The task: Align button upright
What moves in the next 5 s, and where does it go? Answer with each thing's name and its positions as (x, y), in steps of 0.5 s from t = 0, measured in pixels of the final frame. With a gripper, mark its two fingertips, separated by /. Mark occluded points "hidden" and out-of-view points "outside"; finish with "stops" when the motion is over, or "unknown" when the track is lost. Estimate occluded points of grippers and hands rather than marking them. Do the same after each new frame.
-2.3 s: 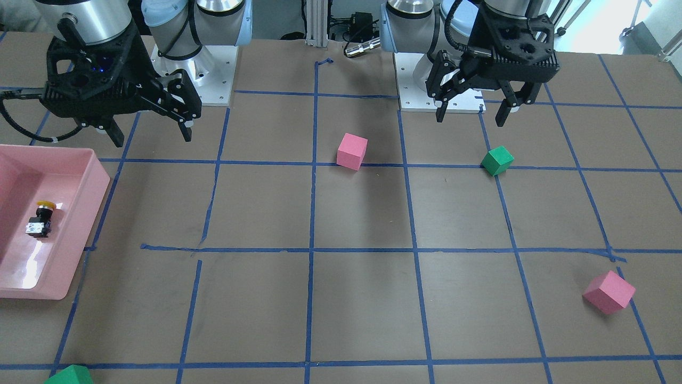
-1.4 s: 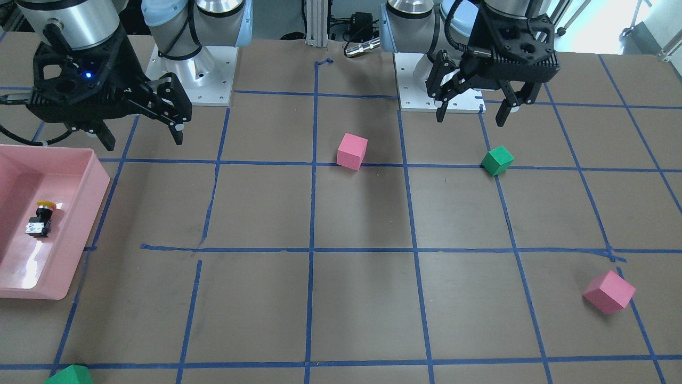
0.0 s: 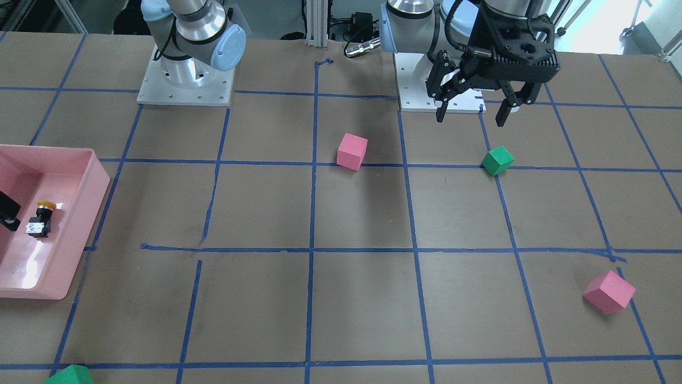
robot's right gripper: (15, 228)/outside (36, 234)/outside (37, 232)/outside (38, 232)/outside (38, 233)/outside (38, 234)/outside (37, 234)/outside (38, 234)/outside (50, 231)/(11, 229) (53, 230)/(15, 228) (55, 229)/(19, 227)

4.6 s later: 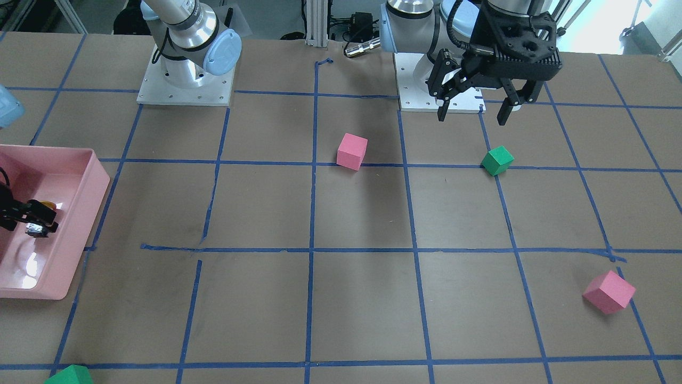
yellow-capped push button: (41, 219) (41, 219) (41, 219) (41, 219) (42, 219) hidden hidden hidden hidden (266, 237) hidden
robot's right gripper: (54, 229)/(16, 228) (55, 229)/(20, 227) (60, 227)/(25, 225) (56, 227)/(33, 226) (47, 226)/(31, 226) (14, 217)/outside outside (66, 221)/(42, 223) (217, 231)/(196, 232) (287, 240)/(269, 239) (318, 249)/(300, 248)

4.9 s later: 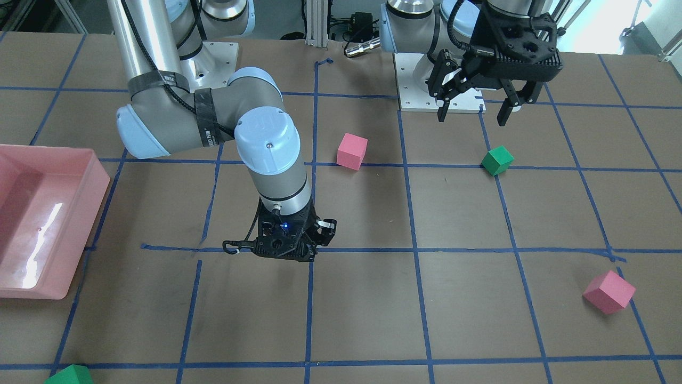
robot's left gripper: (497, 120)/(439, 121) (497, 120)/(440, 121) (496, 120)/(439, 121) (496, 120)/(439, 121) (496, 120)/(439, 121) (496, 119)/(439, 120) (498, 119)/(441, 120) (503, 122)/(444, 123) (503, 121)/(444, 122) (502, 122)/(443, 122) (492, 135)/(436, 135)
robot's right gripper: (314, 248)/(296, 247) (328, 253)/(311, 251) (331, 253)/(315, 250) (333, 254)/(317, 252) (333, 254)/(317, 251) (330, 253)/(314, 251) (330, 253)/(314, 250) (329, 250)/(313, 247) (339, 244)/(305, 240) (318, 235)/(274, 235) (232, 200)/(181, 203)

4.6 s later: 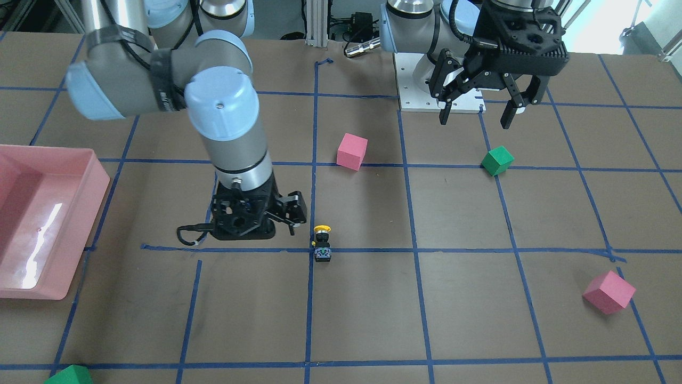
robot's left gripper: (501, 124)/(442, 125) (486, 144)/(431, 145) (447, 179)/(398, 180) (415, 198)/(371, 199) (380, 214)/(342, 213) (358, 221)/(319, 218) (345, 226)/(308, 223) (339, 229)/(307, 227) (330, 234)/(315, 233) (333, 249)/(316, 249) (335, 229)/(319, 234)
robot's right gripper: (295, 230)/(249, 232) (217, 181)/(164, 185) (196, 140)/(137, 143) (195, 137)/(135, 142) (195, 141)/(135, 147) stops

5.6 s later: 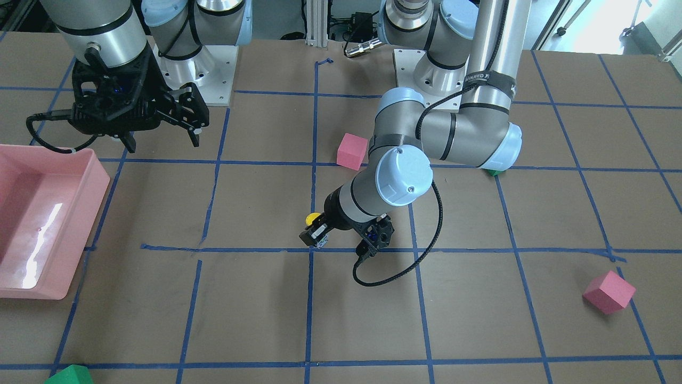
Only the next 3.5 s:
yellow-capped push button: (317, 229) (313, 235) (309, 240) stops
robot's left gripper: (317, 217)/(307, 228) (306, 225)/(299, 238) (307, 226)/(300, 240) (319, 218)/(302, 250) (341, 202)/(318, 234) (390, 135)/(348, 150) (451, 100)/(397, 103) (475, 107)/(418, 106)

